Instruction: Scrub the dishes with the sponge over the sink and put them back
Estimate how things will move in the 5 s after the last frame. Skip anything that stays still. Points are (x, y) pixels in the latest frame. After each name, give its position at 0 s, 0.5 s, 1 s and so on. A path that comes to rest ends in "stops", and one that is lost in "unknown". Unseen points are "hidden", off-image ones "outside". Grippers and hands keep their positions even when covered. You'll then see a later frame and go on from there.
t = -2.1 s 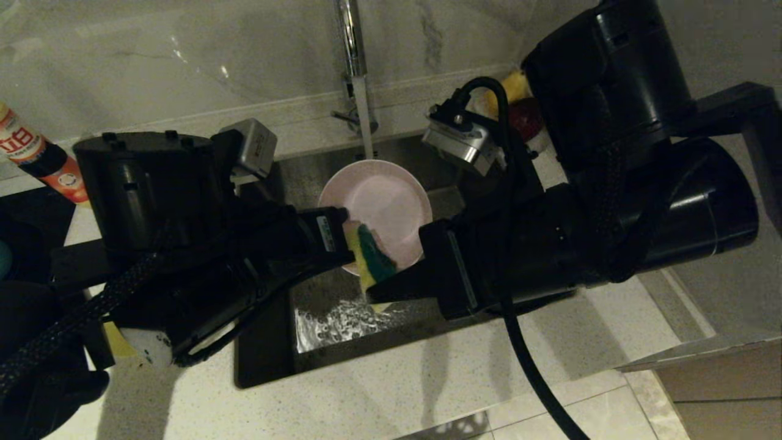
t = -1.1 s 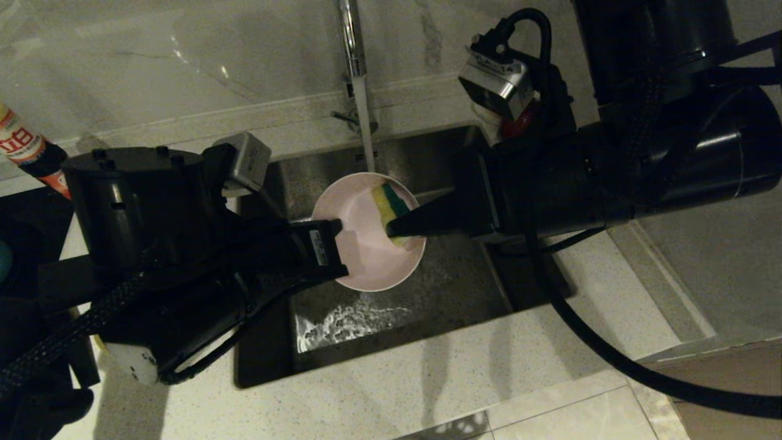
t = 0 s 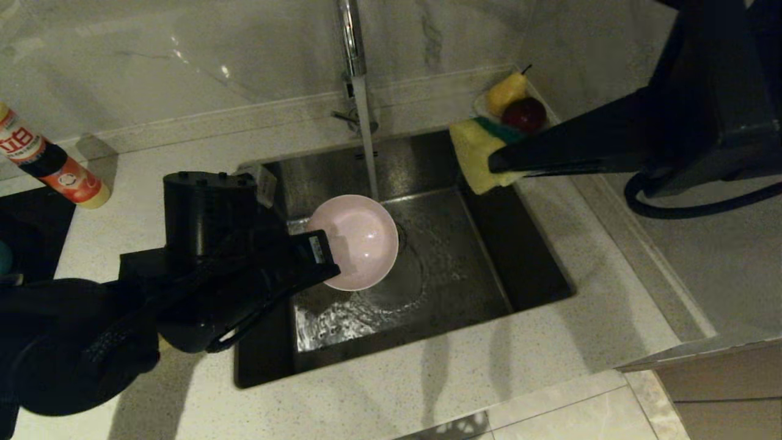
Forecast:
pink bowl: (352, 242) (356, 222) (372, 218) (374, 210) (372, 211) (366, 211) (339, 200) (293, 147) (269, 109) (248, 91) (262, 165)
yellow and green sponge: (489, 154) (556, 181) (578, 207) (582, 214) (585, 214) (589, 215) (594, 222) (602, 220) (598, 226) (592, 231) (602, 238)
robot's left gripper: (320, 243) (328, 230) (344, 228) (348, 221) (344, 222) (343, 223) (310, 207) (257, 148) (233, 112) (199, 82) (225, 160)
robot's right gripper: (550, 133) (628, 176) (648, 195) (655, 208) (660, 208) (658, 212) (665, 218) (672, 216) (662, 220) (648, 244) (658, 236)

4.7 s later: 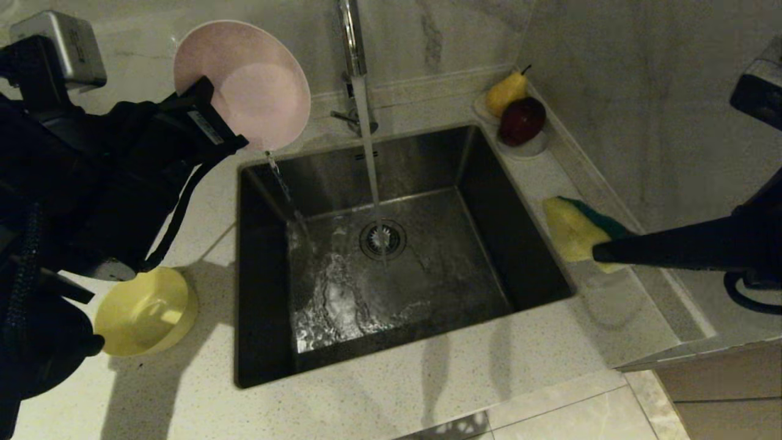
pink bowl: (242, 87) (266, 196) (200, 196) (89, 170) (47, 196) (58, 225) (69, 234) (73, 236) stops
yellow and green sponge: (590, 232) (606, 241) (608, 249) (606, 257) (603, 259) (596, 260) (592, 259) (591, 259) (589, 260) (588, 265) (591, 271)
robot's left gripper: (200, 90) (234, 196) (163, 209) (35, 194) outside (4, 251) (36, 261) (22, 252) outside outside (24, 335)
robot's right gripper: (648, 231) (665, 241) (659, 251) (656, 259) (654, 261) (642, 263) (632, 262) (631, 262) (634, 261) (630, 267) (630, 278)

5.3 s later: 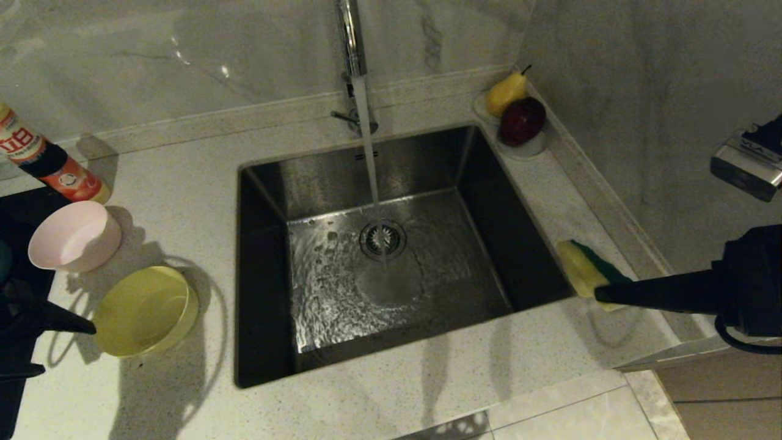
yellow bowl: (147, 312) (147, 312) (147, 312) (144, 311) (131, 297) (125, 230) (226, 222) (327, 213) (356, 210) (372, 204) (378, 210)
yellow and green sponge: (595, 273) (596, 273) (596, 273) (598, 272) (603, 268) (611, 269) (614, 270) (617, 270) stops
robot's left gripper: (38, 344) (71, 348) (95, 344) (95, 345) (90, 324) (90, 252) (190, 229) (302, 227) (335, 225) (350, 216) (352, 224)
robot's right gripper: (636, 277) (638, 272) (638, 276) (640, 277) (651, 267) (659, 276) (666, 271) (667, 275) stops

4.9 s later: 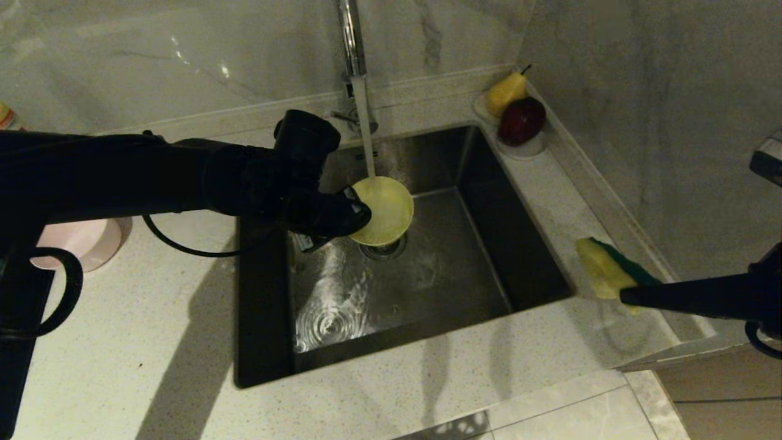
yellow bowl: (380, 210) (369, 206) (341, 187) (314, 166) (279, 110) (264, 122) (292, 170) (330, 227) (376, 239) (403, 237) (413, 240)
yellow and green sponge: (618, 274) (626, 277) (627, 283) (625, 283) (623, 282) (629, 274) (623, 254) (613, 232) (553, 214) (476, 224) (424, 226)
robot's left gripper: (353, 224) (342, 219) (309, 195) (285, 172) (236, 101) (212, 101) (238, 199) (283, 268) (335, 226) (368, 226) (372, 229)
robot's right gripper: (666, 279) (677, 283) (677, 291) (676, 289) (669, 291) (676, 286) (709, 251) (720, 229) (625, 211) (513, 224) (445, 222)

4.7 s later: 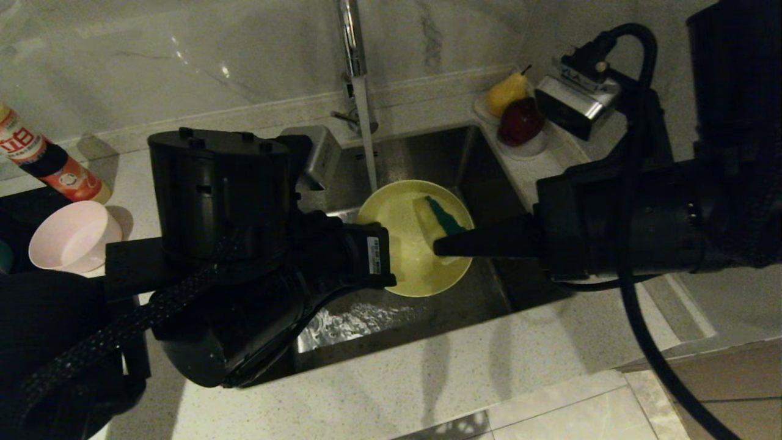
yellow bowl: (414, 238) (412, 242) (411, 240) (411, 237) (395, 232) (378, 226) (348, 218) (312, 217) (286, 235) (268, 246) (259, 248)
yellow and green sponge: (442, 230) (408, 223) (411, 224) (416, 225) (449, 204) (485, 183) (544, 187) (605, 222) (628, 271) (635, 301) (623, 303)
robot's left gripper: (373, 229) (371, 236) (372, 238) (369, 229) (362, 230) (349, 229) (309, 215) (276, 215) (249, 239) (228, 249) (222, 248)
robot's right gripper: (473, 227) (438, 213) (427, 208) (447, 228) (479, 203) (512, 183) (603, 166) (653, 210) (672, 280) (663, 317) (647, 313)

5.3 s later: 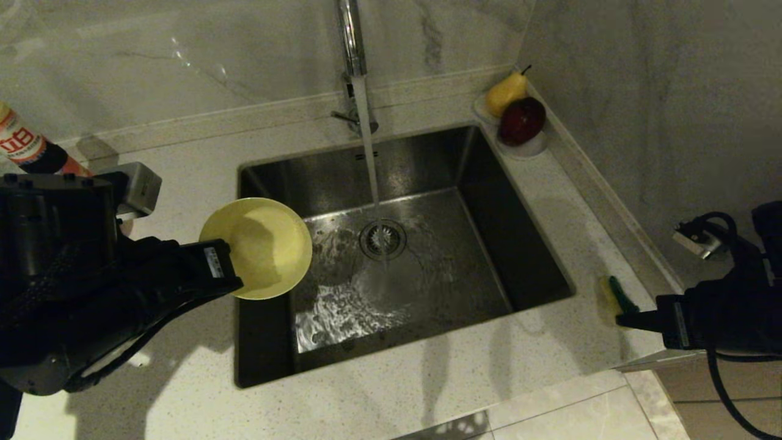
robot's left gripper: (219, 249) (216, 245) (218, 245) (214, 245) (216, 249) (214, 255) (214, 263) (210, 264) (211, 262) (213, 265) (217, 264)
robot's right gripper: (636, 308) (626, 308) (618, 307) (618, 296) (627, 281) (735, 243) outside outside outside outside outside

